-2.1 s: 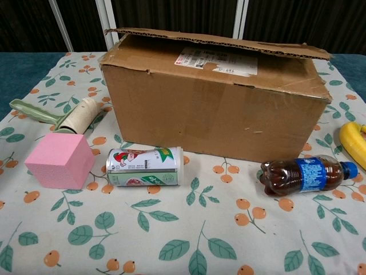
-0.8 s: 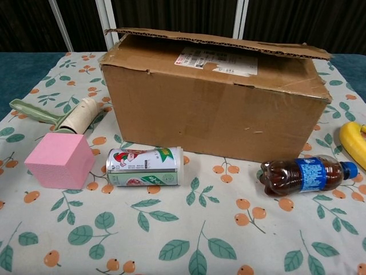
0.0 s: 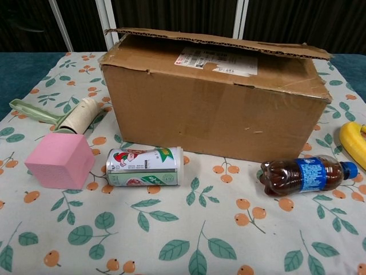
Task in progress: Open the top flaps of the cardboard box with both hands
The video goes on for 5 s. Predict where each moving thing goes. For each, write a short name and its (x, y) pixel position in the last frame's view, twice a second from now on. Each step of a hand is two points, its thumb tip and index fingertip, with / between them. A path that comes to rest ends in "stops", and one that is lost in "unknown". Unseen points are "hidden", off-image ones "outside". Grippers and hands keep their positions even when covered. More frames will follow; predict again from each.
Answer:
brown cardboard box: (214, 95) (214, 95) (214, 93) (215, 87) (214, 84) (214, 86) (214, 95) (214, 95) (214, 95) (214, 96) (214, 87)
left robot hand: (27, 17)/(45, 31) (85, 22)/(101, 33) (113, 31)/(128, 38) (132, 20)/(147, 22) outside outside outside (129, 5)/(141, 14) (132, 14)/(144, 23) (137, 29)/(150, 37) (136, 10)/(148, 17)

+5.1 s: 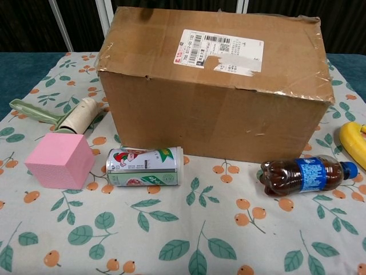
brown cardboard box: (214, 85) (215, 79) (217, 77) (216, 87) (211, 106) (209, 113) stops
right robot hand: outside outside outside outside outside outside outside outside (250, 22)/(239, 15) (246, 55)/(239, 53) (243, 59)/(235, 57)

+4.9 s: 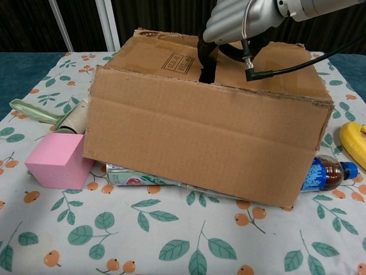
brown cardboard box: (209, 113) (209, 113) (210, 112) (210, 110) (210, 109) (213, 109) (219, 107) (227, 107) (226, 109) (224, 112) (224, 112)
right robot hand: (245, 60)/(237, 58) (242, 54)/(234, 52) (248, 36)/(235, 38) (254, 13)/(239, 19) (268, 10)/(257, 15) outside outside outside outside outside outside

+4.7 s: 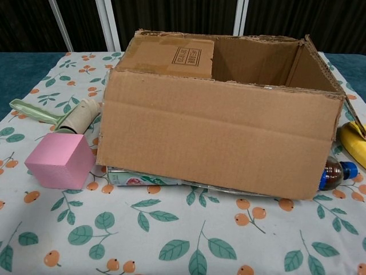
brown cardboard box: (224, 112) (224, 112) (224, 112) (224, 112) (223, 113) (206, 115) (201, 113) (200, 111) (192, 111) (187, 110) (182, 111)
left robot hand: outside outside outside (192, 61)/(197, 58) (188, 66)/(194, 62) (182, 68)/(188, 65) (184, 42)/(188, 46) (169, 2)/(174, 6) outside outside outside

